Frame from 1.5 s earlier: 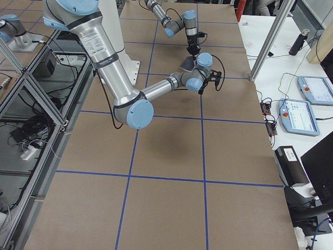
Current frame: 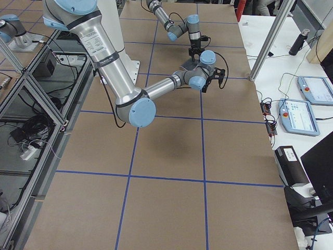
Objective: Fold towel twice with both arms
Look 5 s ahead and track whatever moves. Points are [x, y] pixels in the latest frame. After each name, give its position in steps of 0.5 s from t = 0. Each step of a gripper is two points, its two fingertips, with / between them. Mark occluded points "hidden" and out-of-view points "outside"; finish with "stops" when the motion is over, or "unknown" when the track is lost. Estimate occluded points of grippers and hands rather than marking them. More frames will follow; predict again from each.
robot's left gripper: [193, 60]/[201, 61] [197, 61]/[205, 63] [202, 60]/[210, 61] [205, 58]/[213, 60] [216, 43]/[222, 47] [223, 23]/[227, 29] [220, 3]/[220, 11] outside outside outside outside
robot's right gripper: [208, 79]/[204, 90] [210, 78]/[207, 90] [211, 78]/[208, 90] [213, 79]/[211, 91] [220, 92]/[220, 104] [226, 113]/[231, 124] [227, 133]/[235, 147] [217, 152]/[226, 170] [192, 167]/[198, 186] [182, 175]/[187, 195] [183, 172]/[187, 192]

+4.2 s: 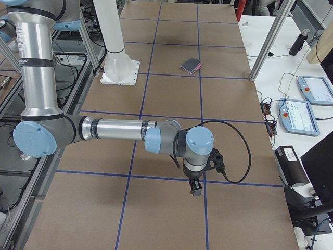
robot's right gripper: [186, 173]/[191, 193] [182, 174]/[187, 194] [183, 170]/[187, 190] [184, 169]/[186, 189] [182, 170]/[183, 190] [183, 162]/[184, 182] [183, 154]/[184, 173] [184, 149]/[185, 168] stops

